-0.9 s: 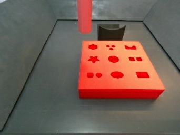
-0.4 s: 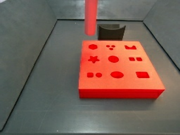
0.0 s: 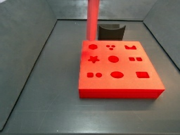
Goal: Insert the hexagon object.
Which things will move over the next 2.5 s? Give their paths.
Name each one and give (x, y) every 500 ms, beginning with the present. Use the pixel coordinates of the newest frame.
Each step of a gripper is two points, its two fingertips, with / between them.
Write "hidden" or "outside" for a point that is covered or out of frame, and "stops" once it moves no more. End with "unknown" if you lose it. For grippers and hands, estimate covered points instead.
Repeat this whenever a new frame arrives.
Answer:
red hexagonal peg: (93, 16) (93, 21) (94, 24) (95, 27) (96, 31) (96, 35)
robot gripper: outside outside (88, 14)/(100, 12) (90, 17)/(101, 15) (91, 21)/(102, 19) (92, 26)/(103, 24)

